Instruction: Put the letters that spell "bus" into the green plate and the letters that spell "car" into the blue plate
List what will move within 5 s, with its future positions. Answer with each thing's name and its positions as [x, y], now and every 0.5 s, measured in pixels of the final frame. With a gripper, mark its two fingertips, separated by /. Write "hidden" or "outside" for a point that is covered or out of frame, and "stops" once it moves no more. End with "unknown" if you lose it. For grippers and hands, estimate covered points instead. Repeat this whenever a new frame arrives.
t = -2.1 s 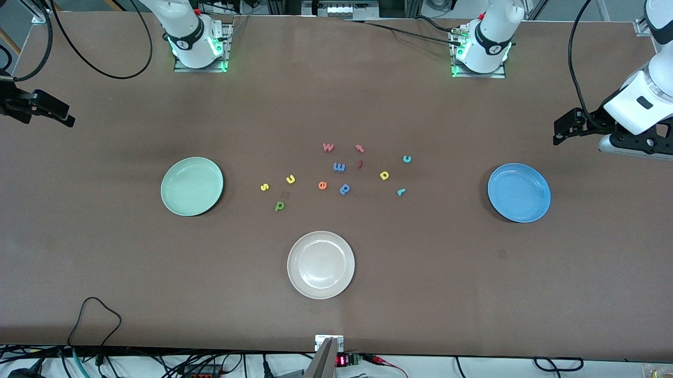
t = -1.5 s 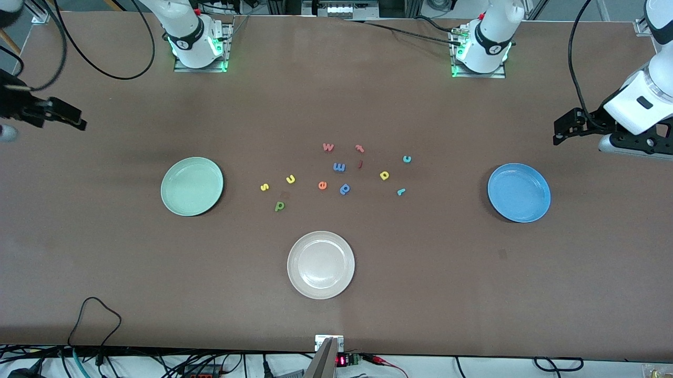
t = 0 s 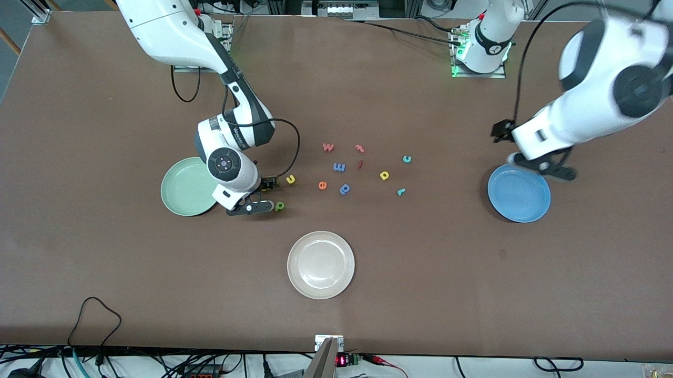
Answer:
yellow letter s: [264, 187] hidden hidden hidden hidden hidden hidden hidden [196, 188] stops
teal letter r: [401, 191] [401, 191] hidden hidden hidden hidden hidden hidden [500, 181] stops
robot's left gripper: [497, 140]/[532, 150] [428, 176]/[456, 189] [393, 185]/[407, 198] [396, 187]/[406, 198] [400, 190]/[403, 193] [432, 190]/[435, 192] [507, 189]/[510, 190] [489, 173]/[504, 181] [420, 160]/[449, 164] [393, 153]/[418, 156] [397, 154]/[414, 158]
robot's right gripper: [243, 192]/[268, 188] [251, 192]/[270, 190] [255, 190]/[271, 189] [260, 191]/[268, 190] [235, 190]/[244, 189] [180, 192]/[189, 191] [183, 191]/[199, 190] [212, 209]/[240, 205] [255, 205]/[273, 202] [262, 209]/[279, 206] [268, 211]/[285, 208]

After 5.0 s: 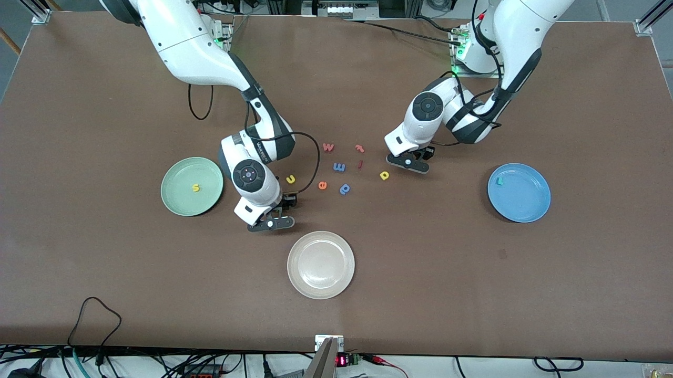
robot's left gripper: [397, 154]/[414, 158] [399, 157]/[406, 160] [423, 159]/[430, 160] [499, 185]/[507, 187] [480, 183]/[502, 191] [409, 175]/[437, 183] [375, 174]/[400, 175] [378, 175]/[395, 176] [377, 175]/[392, 176] [380, 176]/[389, 176] [419, 180]/[429, 181]
robot's right gripper: [268, 211]/[285, 208] [269, 210]/[284, 208] [273, 210]/[281, 209] [267, 205]/[275, 204] [218, 200]/[227, 199] [192, 190]/[200, 189] [192, 188]/[206, 186] [216, 186]/[244, 182] [260, 183]/[281, 177] [276, 185]/[294, 180] [283, 184]/[296, 180]

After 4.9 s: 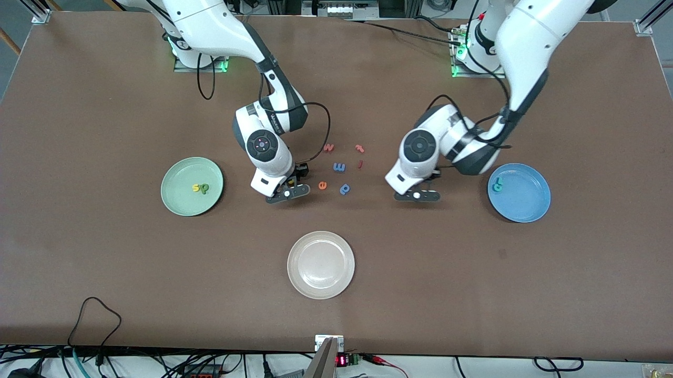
robot's left gripper: [410, 178]/[420, 179] [491, 188]/[501, 190] [491, 184]/[519, 190] [502, 162]/[539, 168] [541, 144]/[584, 144] [556, 128]/[598, 129] [548, 123]/[590, 127] [548, 115]/[591, 119] stops
robot's right gripper: [282, 184]/[296, 180] [285, 184]/[296, 181] [284, 185]/[291, 183] [219, 190]/[227, 189] [172, 190]/[180, 189] [162, 192]/[186, 192] [132, 176]/[164, 179] [74, 165]/[111, 170] [10, 154]/[52, 159] [20, 148]/[62, 151] [27, 129]/[68, 132]

